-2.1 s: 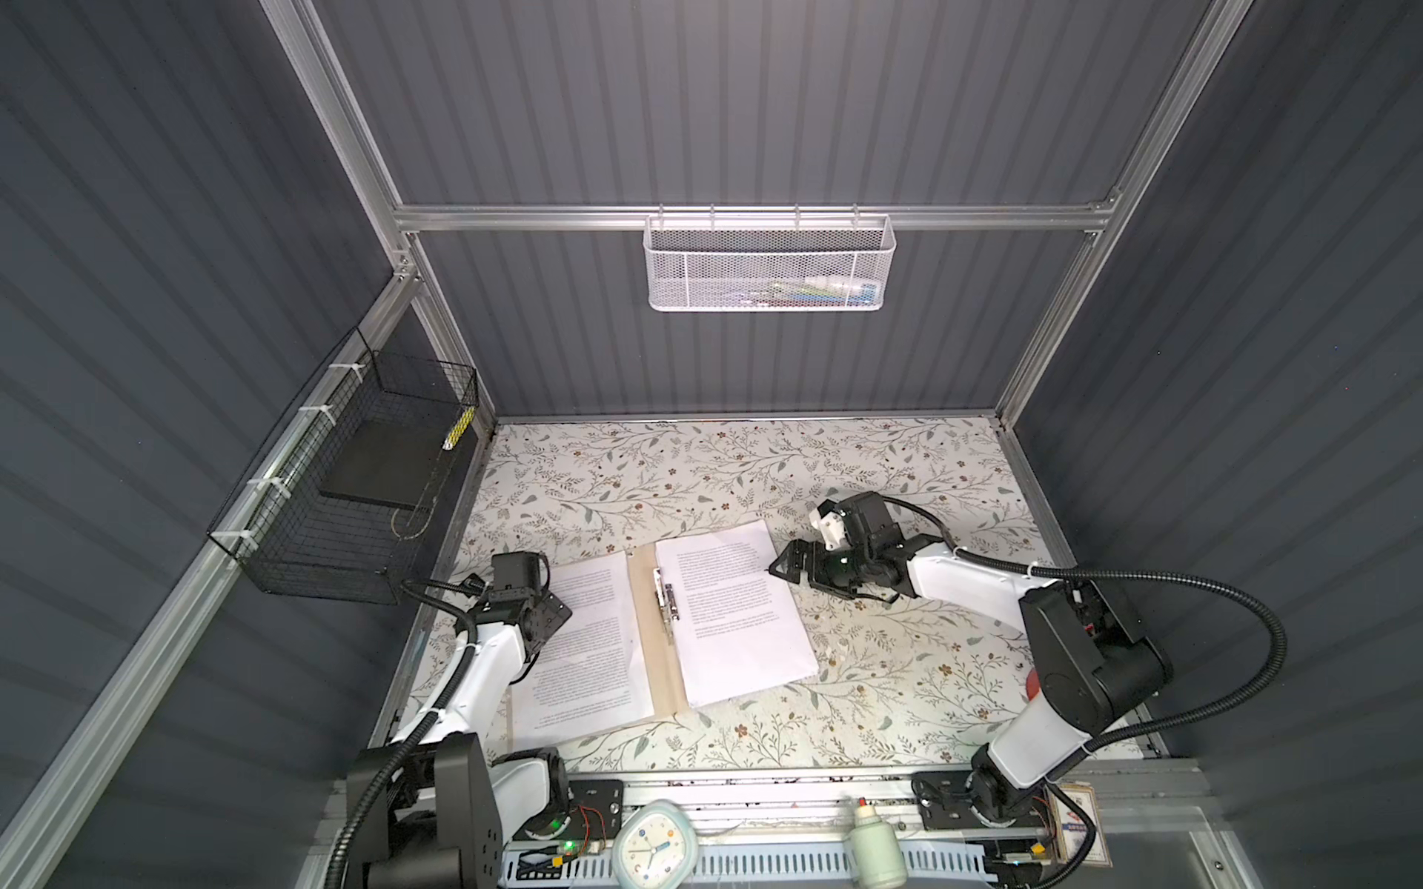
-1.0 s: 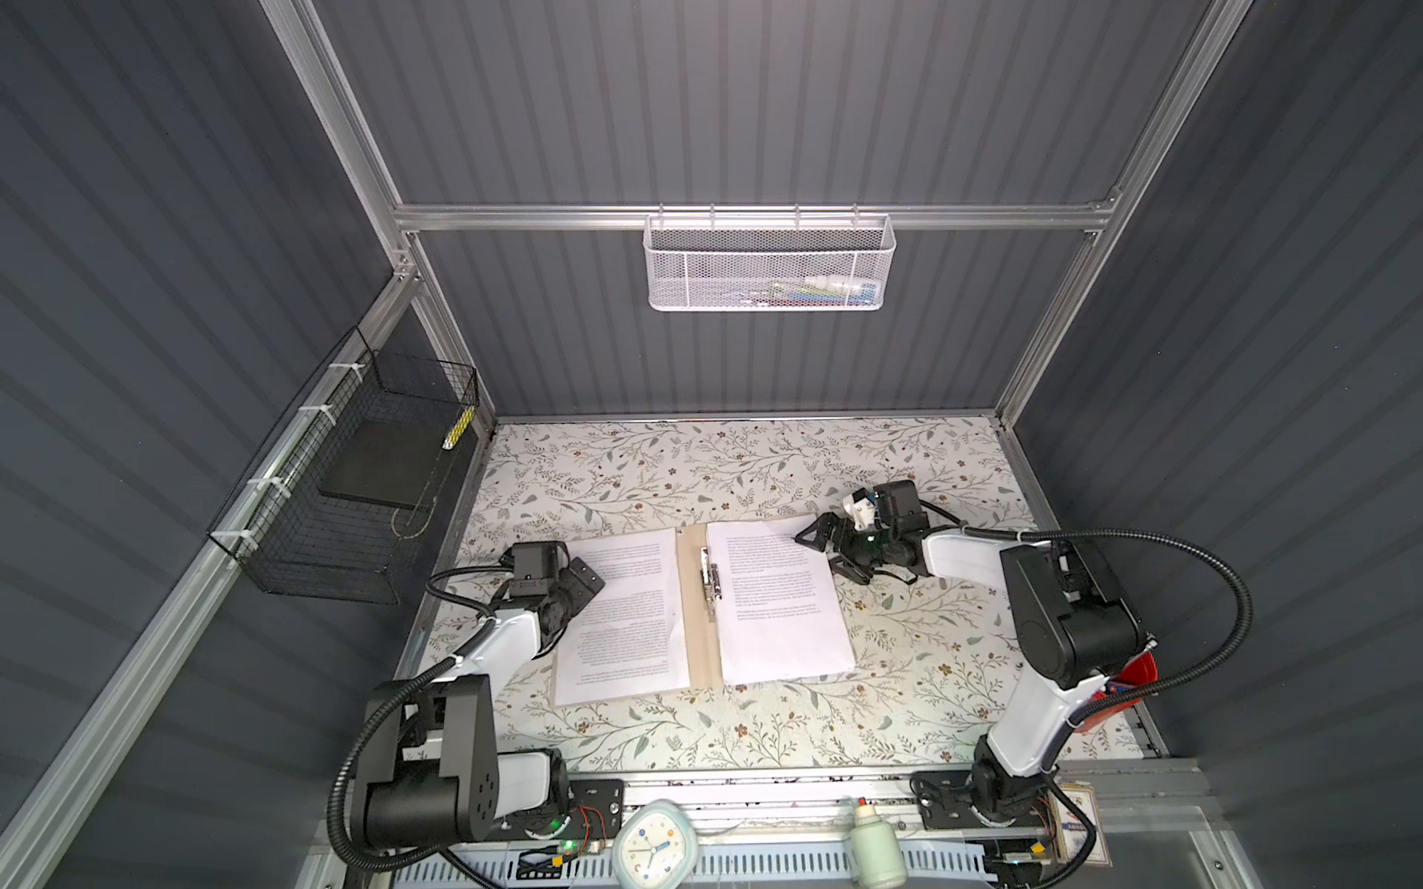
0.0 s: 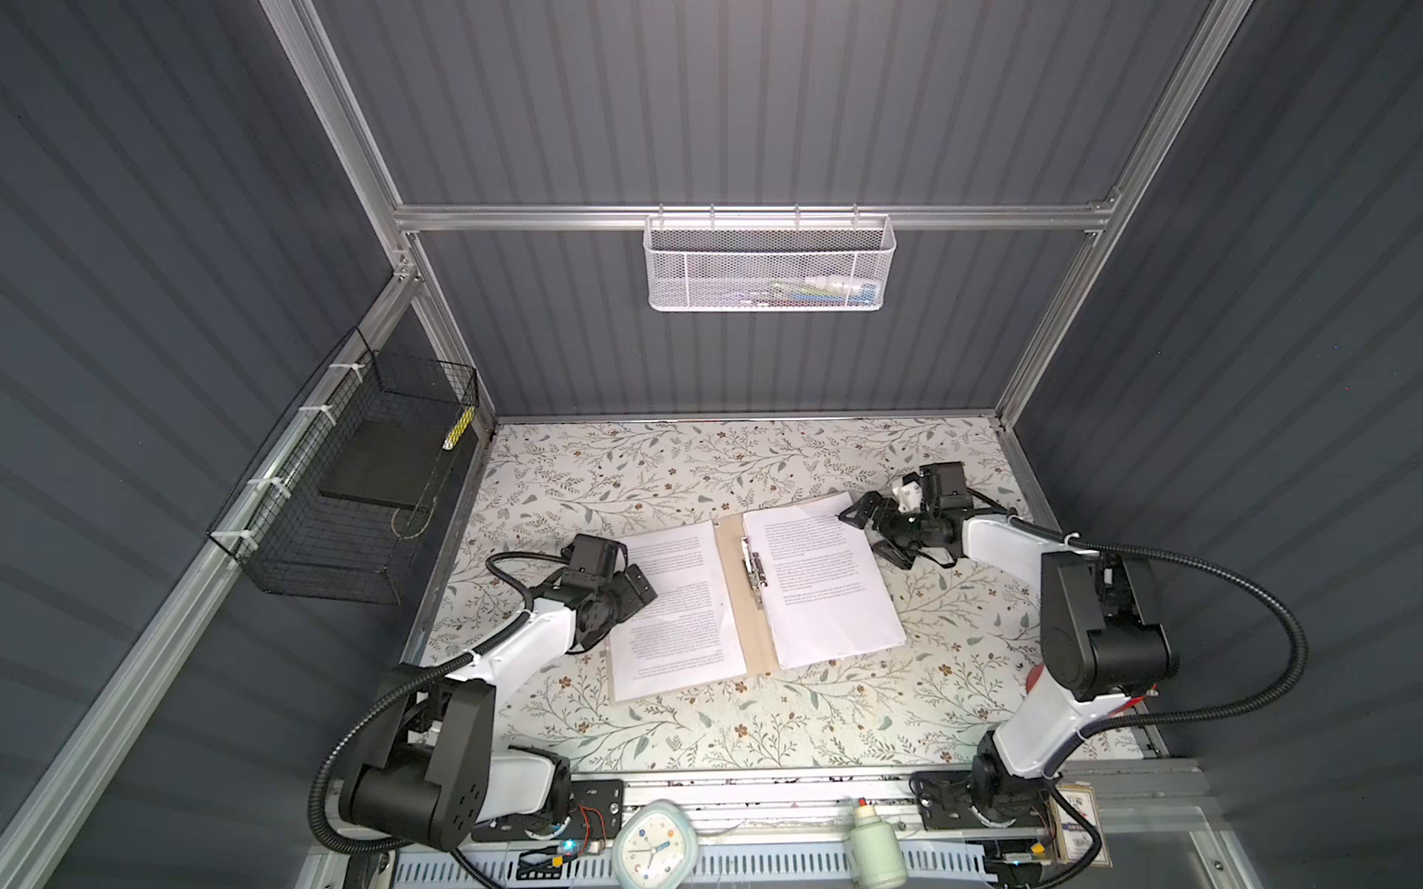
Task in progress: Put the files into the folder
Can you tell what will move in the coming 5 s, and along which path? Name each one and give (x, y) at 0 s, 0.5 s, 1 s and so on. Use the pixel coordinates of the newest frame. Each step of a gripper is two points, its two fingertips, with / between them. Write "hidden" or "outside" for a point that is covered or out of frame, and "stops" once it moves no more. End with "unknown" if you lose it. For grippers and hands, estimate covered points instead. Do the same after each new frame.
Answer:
robot's left gripper: (604, 622)/(647, 589) (588, 609)/(637, 580) (670, 576)/(718, 561) (671, 599)/(718, 584) (666, 605)/(713, 589) (664, 605)/(711, 588) (662, 604)/(709, 587) (657, 606)/(705, 592) (692, 585)/(735, 574) (688, 605)/(731, 594) (685, 604)/(728, 594)
robot's right gripper: (842, 516)/(873, 543) (852, 514)/(890, 537) (755, 509)/(789, 514) (719, 524)/(750, 527) (708, 534)/(738, 539) (711, 549)/(738, 555) (720, 565)/(751, 568) (753, 543)/(790, 554) (765, 548)/(794, 561) (767, 566)/(787, 580) (747, 569)/(763, 582)

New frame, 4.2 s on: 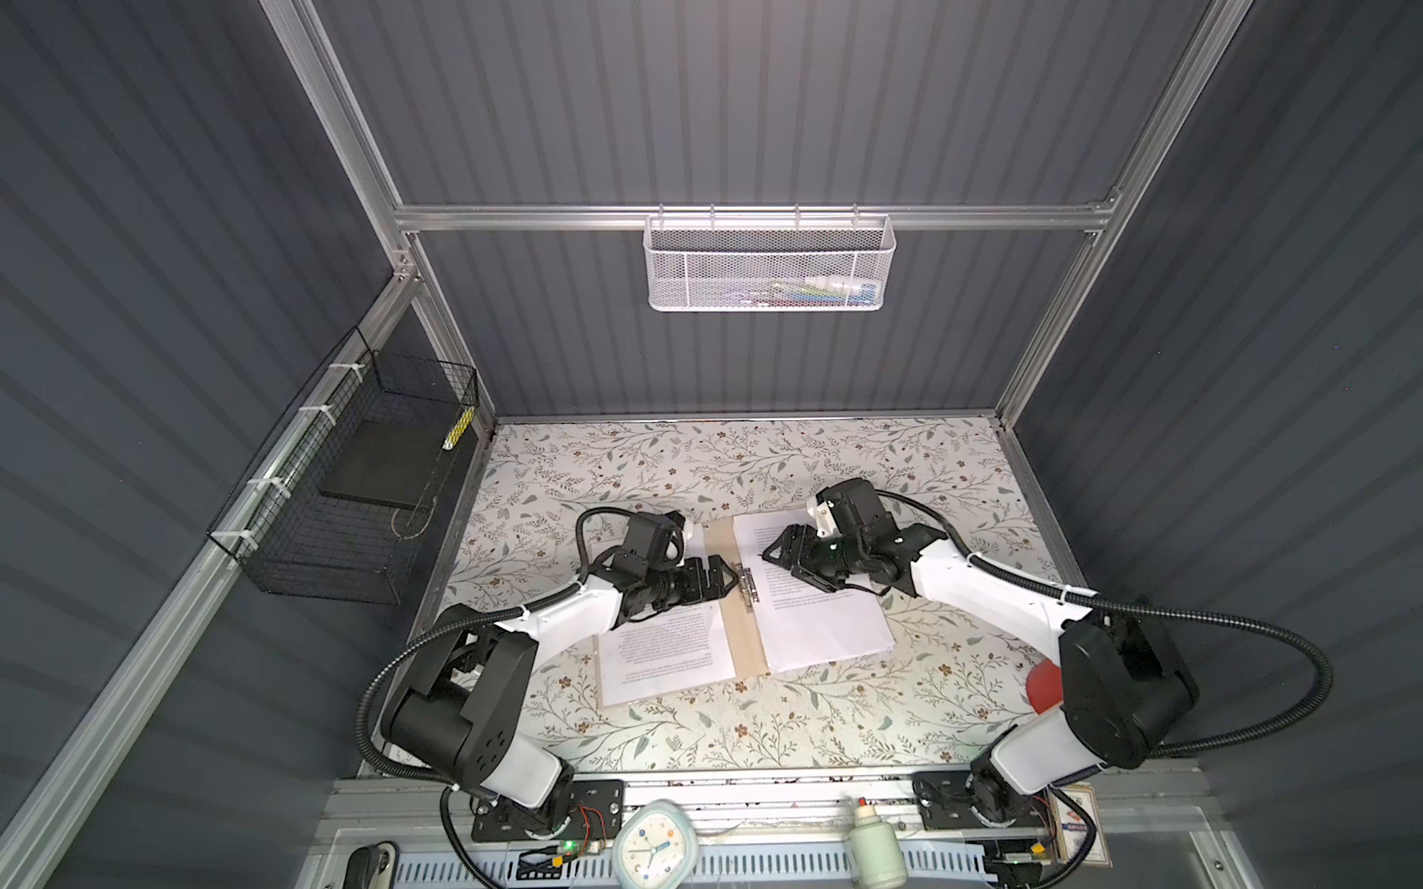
robot's left gripper: (694, 589)/(737, 579) (686, 604)/(729, 593) (685, 604)/(728, 594) (685, 604)/(728, 595) (684, 604)/(727, 595) (683, 605)/(726, 596) (680, 605)/(724, 594) (673, 603)/(718, 590) stops
robot's right gripper: (764, 554)/(790, 568) (759, 565)/(777, 579) (743, 570)/(755, 581) (739, 571)/(747, 579) (739, 575)/(744, 581) (742, 583)/(743, 584) (746, 592)/(746, 592) (751, 600)/(751, 600) stops

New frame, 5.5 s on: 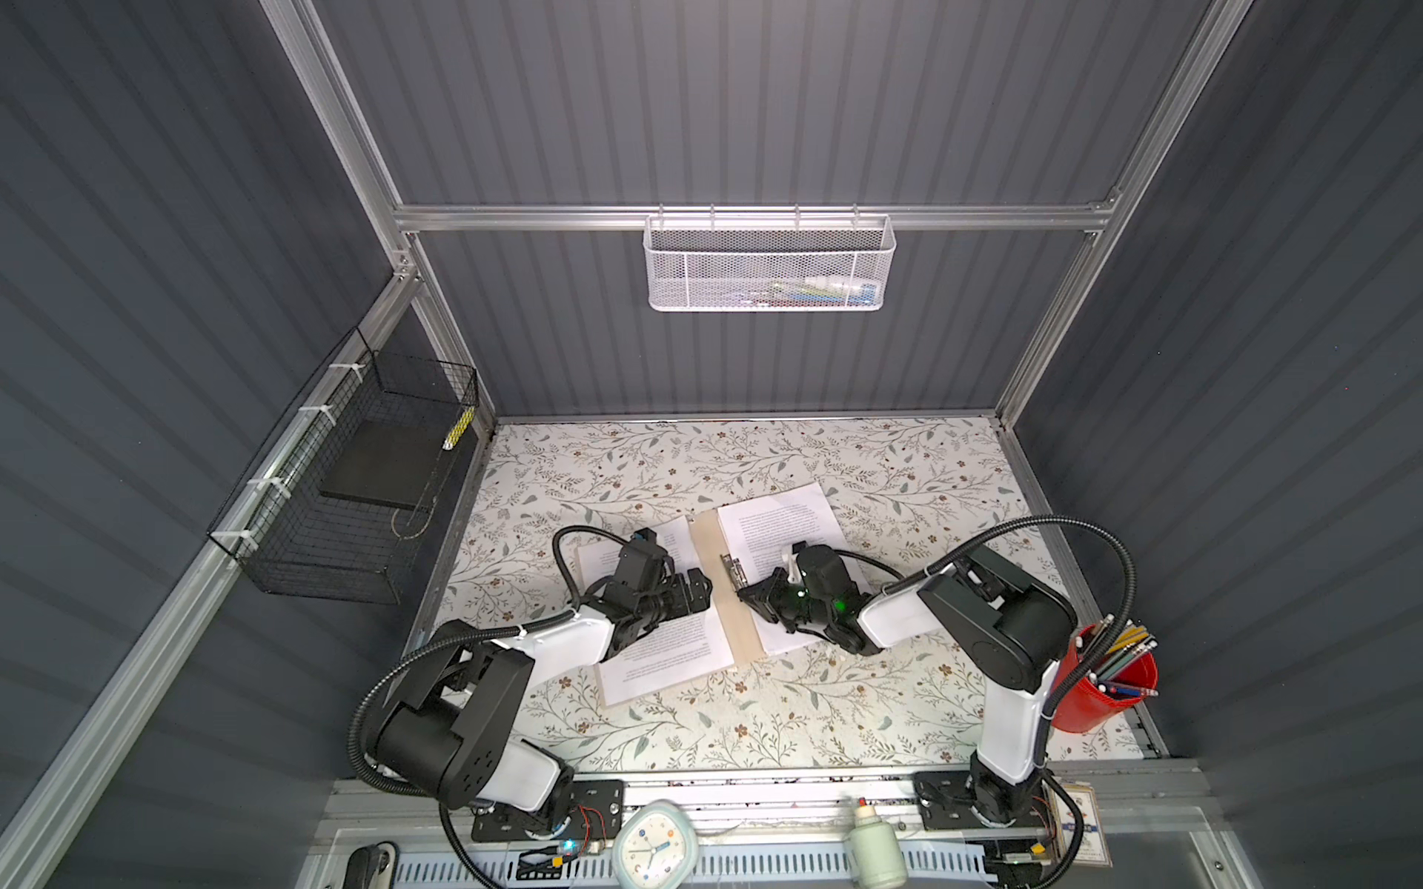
open tan folder with metal clip: (727, 587) (729, 587) (723, 578) (721, 575) (720, 572) (718, 569) (712, 559) (707, 553) (710, 557) (715, 562) (719, 568)
white printed sheet: (798, 567) (800, 569) (789, 549) (787, 545) (785, 540) (783, 536) (771, 521) (765, 513) (770, 520) (779, 531) (788, 542)
robot's right gripper: (746, 598)/(746, 598) (751, 598)/(752, 598) (747, 588)/(747, 588) (747, 582)/(748, 582) (751, 584)/(751, 584) (751, 575)/(751, 575) (744, 564)/(744, 565) (734, 554)/(734, 555) (742, 571)/(742, 571) (741, 575)/(745, 578) (741, 583)/(751, 588)

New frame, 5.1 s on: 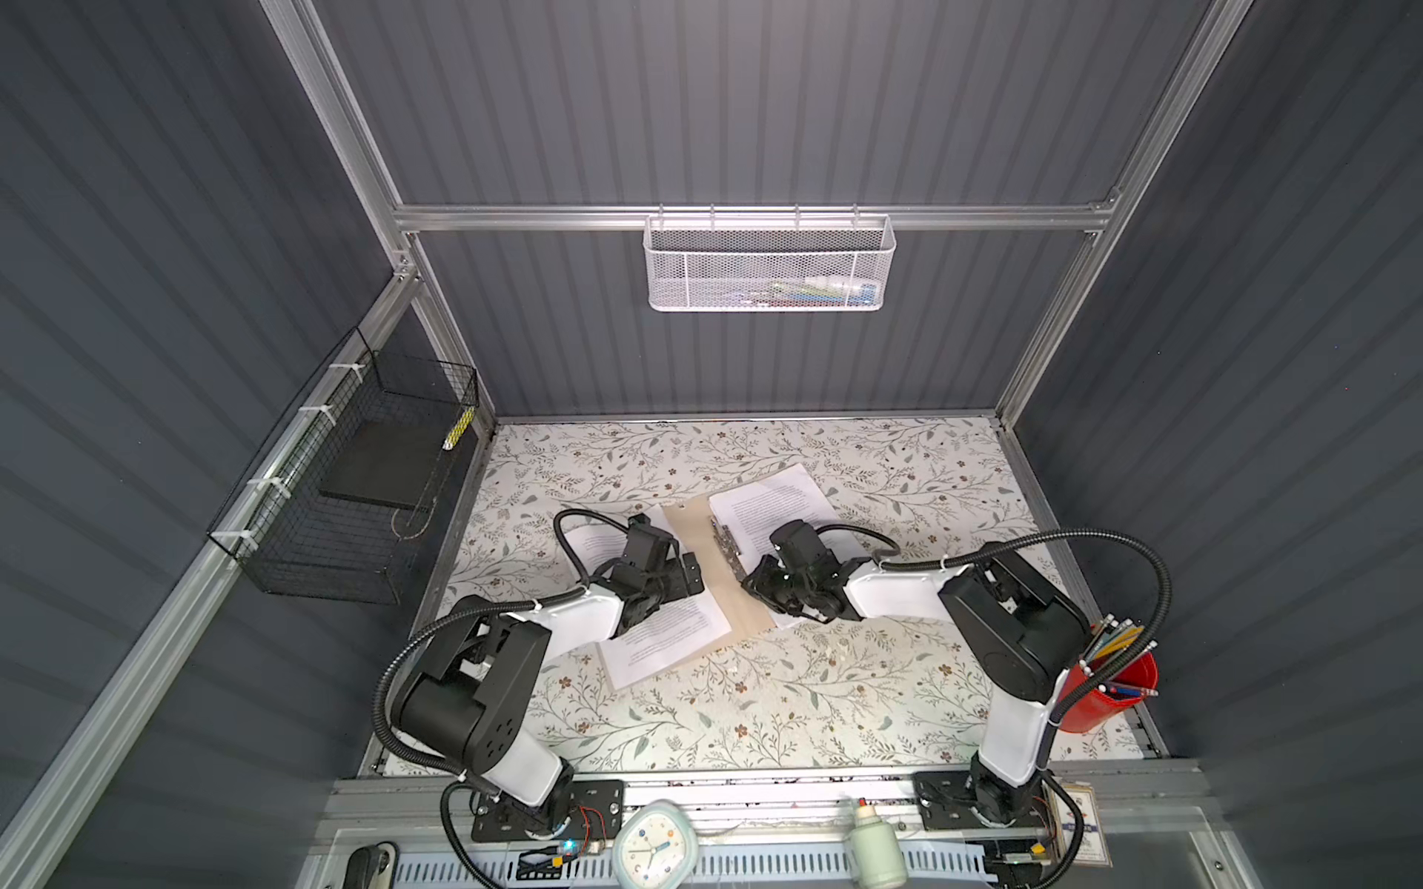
robot's left gripper: (651, 588)/(699, 574) (652, 587)/(699, 574) (656, 588)/(704, 576) (667, 588)/(716, 576) (664, 566)/(713, 558) (666, 568)/(716, 568) (666, 568)/(716, 568) (676, 573)/(725, 569) (698, 522)/(728, 506) (722, 519)/(738, 509) (743, 515)/(752, 507)
robot's right gripper: (745, 583)/(756, 590) (744, 582)/(760, 592) (832, 531)/(867, 552) (861, 499)/(900, 519) (846, 520)/(879, 544) (851, 559)/(881, 587) (835, 546)/(867, 569) (842, 528)/(881, 546) (802, 534)/(810, 537) (794, 543)/(800, 546) (792, 542)/(797, 545)

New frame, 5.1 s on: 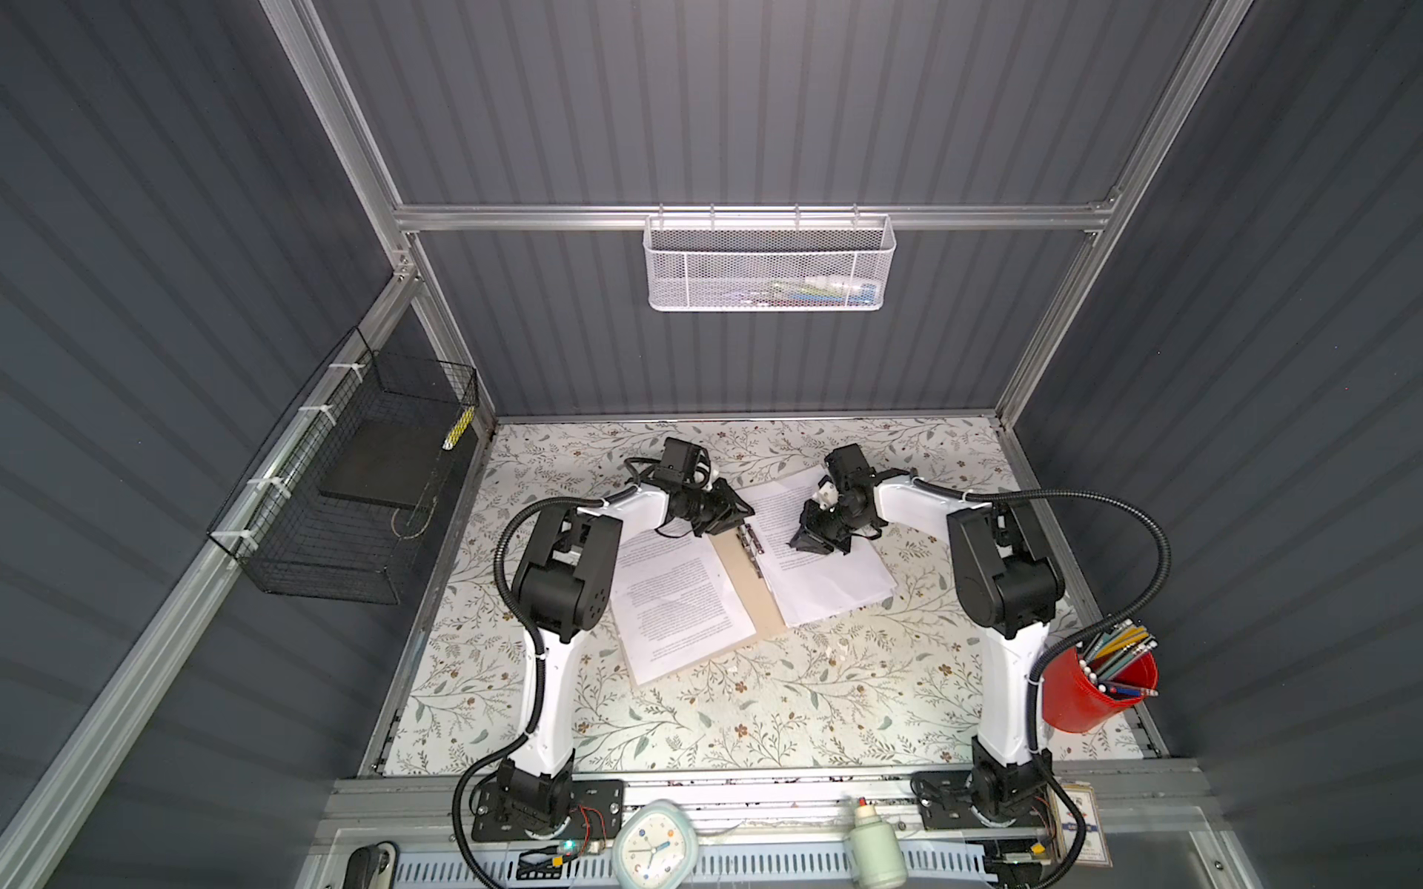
white printed sheet: (669, 593) (667, 597) (665, 600) (665, 600) (665, 606) (670, 625) stops
robot's left gripper: (743, 518)/(752, 510) (732, 513)/(743, 502) (716, 510)/(734, 492) (729, 524)/(746, 506) (734, 521)/(749, 501) (750, 550)/(766, 531) (748, 557)/(765, 539) stops
robot's right gripper: (791, 542)/(797, 545) (788, 542)/(792, 544) (785, 542)/(789, 544) (785, 541)/(789, 544) (784, 541)/(788, 544) (782, 538)/(789, 544) (792, 526)/(803, 536) (753, 563)/(759, 569) (749, 561)/(754, 567) (750, 568)/(753, 572) (752, 578)/(752, 578)

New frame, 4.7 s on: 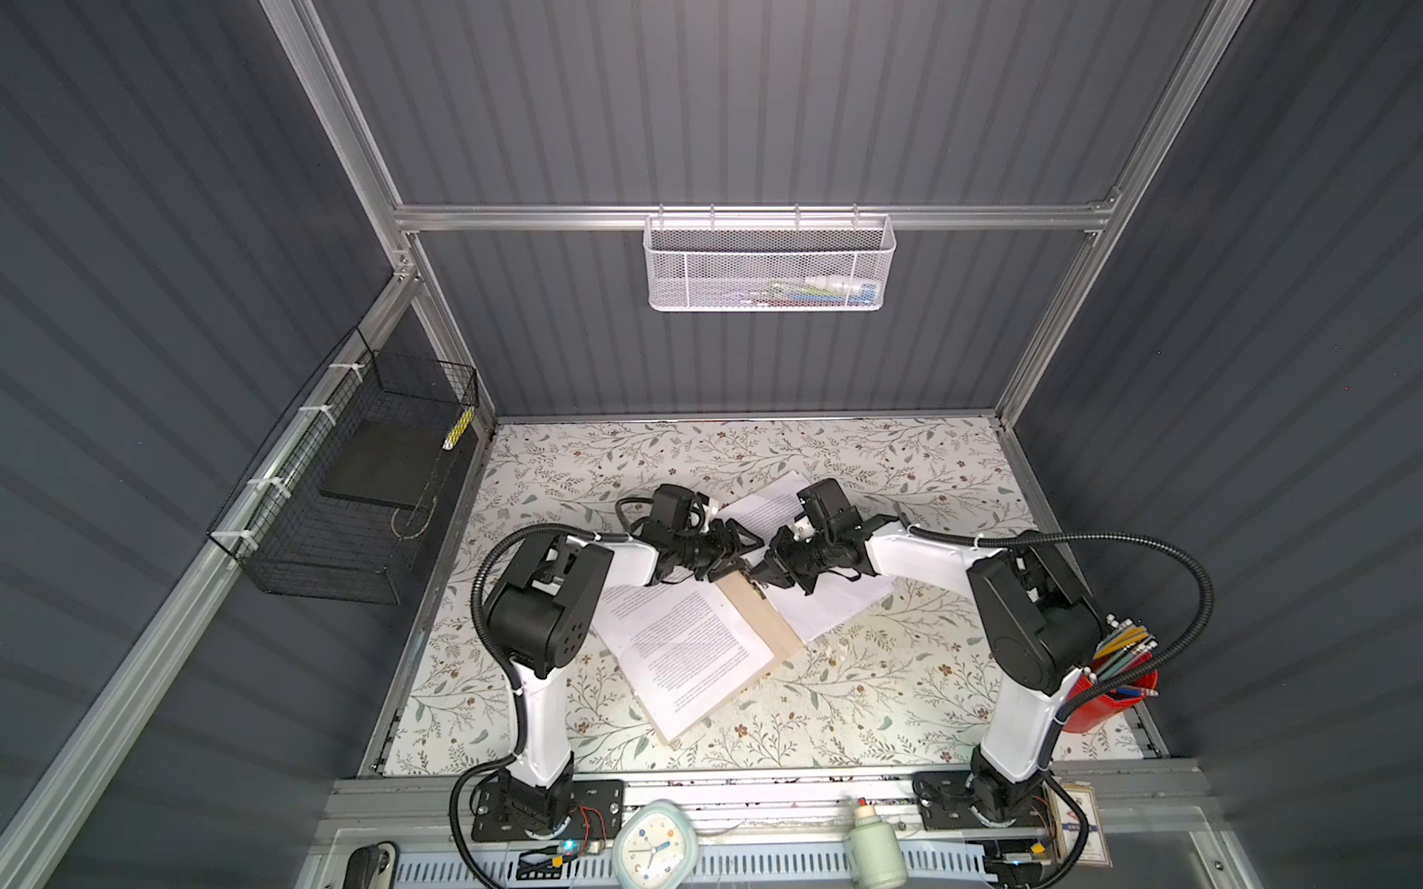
open tan folder with metal clip: (740, 591) (738, 589) (738, 589) (738, 587) (734, 580) (729, 570) (725, 565) (725, 565) (723, 564) stops
white printed sheet: (805, 553) (798, 549) (798, 549) (795, 546) (788, 537) (778, 524) (772, 516) (772, 516) (767, 513) (756, 507) (747, 502)
robot's left gripper: (746, 561)/(764, 543) (726, 543)/(751, 528) (697, 610)/(725, 597) stops

